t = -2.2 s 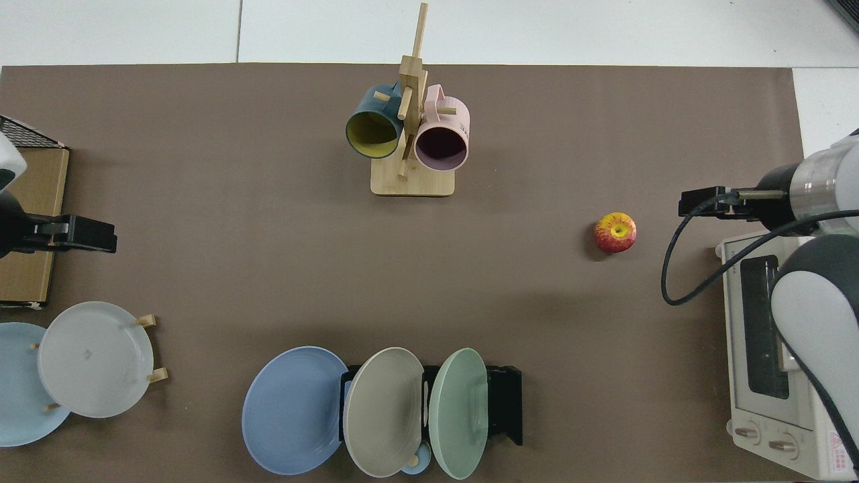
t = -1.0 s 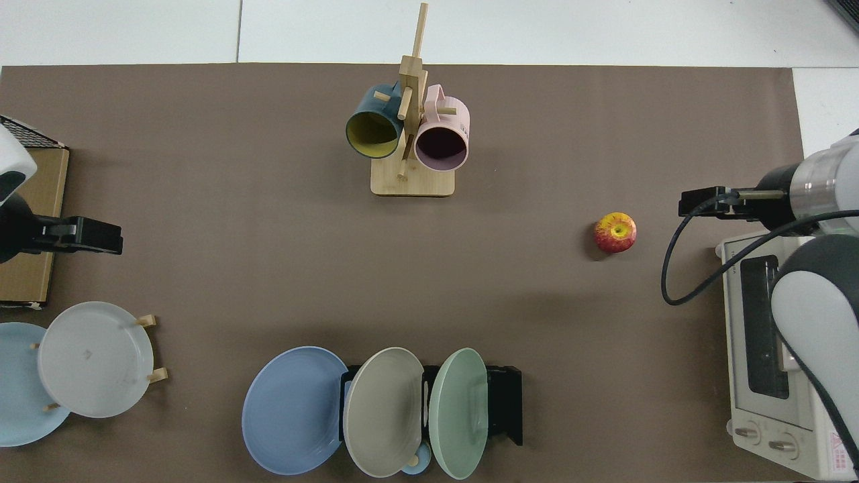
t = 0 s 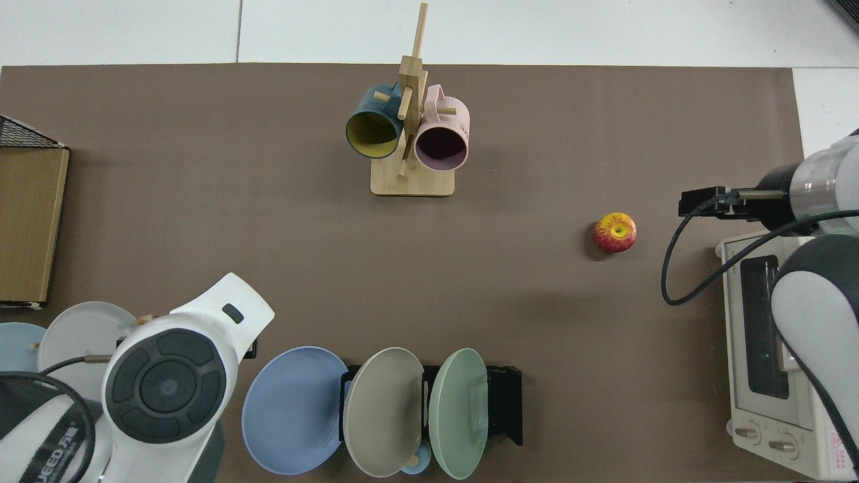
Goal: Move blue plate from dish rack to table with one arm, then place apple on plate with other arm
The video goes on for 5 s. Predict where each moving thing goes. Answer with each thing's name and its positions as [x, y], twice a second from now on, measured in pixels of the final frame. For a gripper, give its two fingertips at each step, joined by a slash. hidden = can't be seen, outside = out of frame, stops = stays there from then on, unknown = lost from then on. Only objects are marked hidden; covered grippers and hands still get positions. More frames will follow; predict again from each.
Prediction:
blue plate: [295, 411] [295, 411] [295, 411] [296, 409] [296, 404] [290, 383] [268, 344] [285, 263] [313, 244] [382, 267] [412, 279]
red and yellow apple: [615, 232] [615, 232] [615, 232] [615, 232] [615, 232] [615, 232] [615, 232] hidden hidden [652, 219] [653, 220]
robot's left gripper: [229, 350]/[157, 354] [255, 366]/[189, 371] [277, 384]/[215, 386] [271, 390]/[219, 391] [254, 392]/[247, 392] [246, 383]/[241, 382] [196, 317]/[190, 317] [226, 259]/[221, 259] [287, 246]/[283, 246] [354, 277]/[350, 278] [367, 281]/[363, 282]
robot's right gripper: [748, 214]/[684, 210] [748, 214]/[684, 210] [748, 214]/[684, 210] [748, 217]/[684, 212] [720, 203]/[659, 200] [661, 202]/[609, 203] [641, 223]/[594, 225] [629, 231]/[593, 233] [639, 214]/[603, 215] [668, 211]/[628, 213] [672, 213]/[631, 214]

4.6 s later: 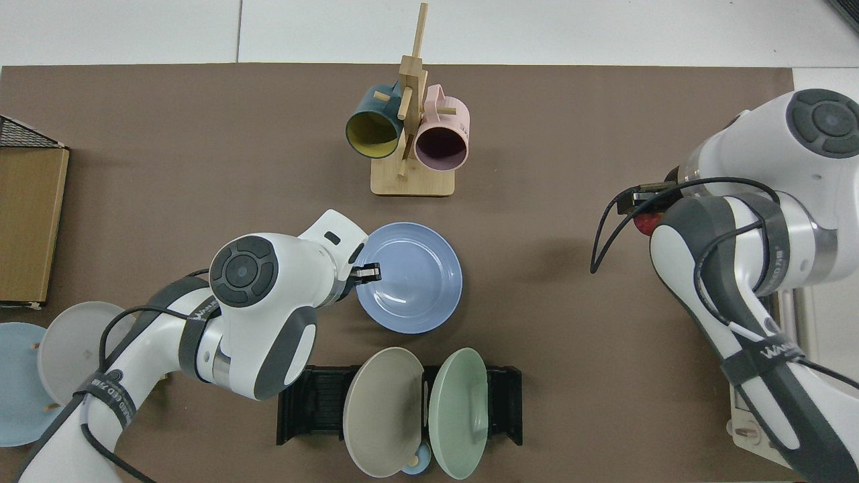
red and yellow apple: [652, 219] [654, 220] [654, 220] [651, 221] [634, 225] [582, 236] [528, 255] hidden hidden hidden [416, 276]
robot's left gripper: [360, 279]/[357, 280] [369, 281]/[366, 282] [368, 276]/[365, 277] [380, 271]/[349, 277] [360, 255]/[315, 264] [274, 252]/[214, 259] [171, 250]/[99, 253] [124, 258]/[49, 258] [128, 259]/[53, 259] [130, 259]/[56, 259] [136, 259]/[63, 259]
robot's right gripper: [671, 211]/[631, 212] [672, 214]/[632, 215] [671, 215]/[631, 215] [670, 216]/[629, 217] [651, 220]/[611, 220] [576, 239]/[535, 237] [493, 267]/[453, 263] [445, 273]/[409, 269] [432, 278]/[397, 274] [455, 267]/[406, 261] [597, 199]/[541, 196]

